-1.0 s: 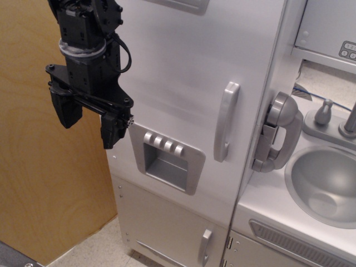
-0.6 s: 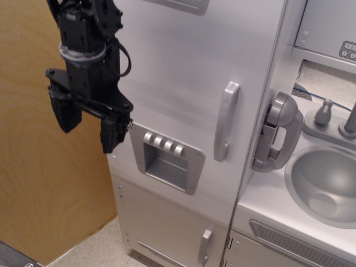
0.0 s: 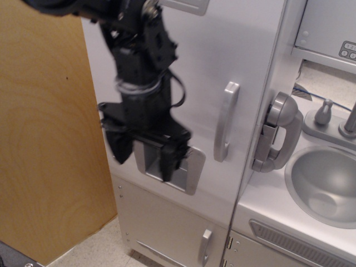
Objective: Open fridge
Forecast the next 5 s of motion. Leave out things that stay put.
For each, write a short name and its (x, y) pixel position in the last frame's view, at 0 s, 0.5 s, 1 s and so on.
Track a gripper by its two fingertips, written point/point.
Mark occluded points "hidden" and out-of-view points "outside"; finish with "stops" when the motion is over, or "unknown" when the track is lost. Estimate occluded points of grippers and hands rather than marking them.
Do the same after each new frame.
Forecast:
white fridge door with ice dispenser: (179, 96) (179, 96) (179, 96) (179, 96) (179, 96) (178, 97) (173, 102) (163, 107) (158, 110) stops
black robot gripper: (121, 164)/(166, 181) (178, 154)/(225, 173) (201, 139)/(248, 154) (208, 129)/(254, 143) (210, 129)/(245, 142) (209, 132)/(231, 141) (195, 145)/(209, 152) (172, 165)/(198, 181) (159, 183)/(203, 212) (216, 199)/(264, 232) (258, 210)/(308, 243)

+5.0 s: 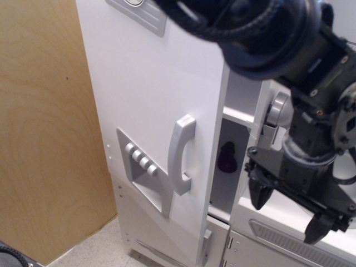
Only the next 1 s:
black robot gripper: (258, 210)/(308, 243) (247, 182)/(296, 209) (226, 179)/(274, 205)

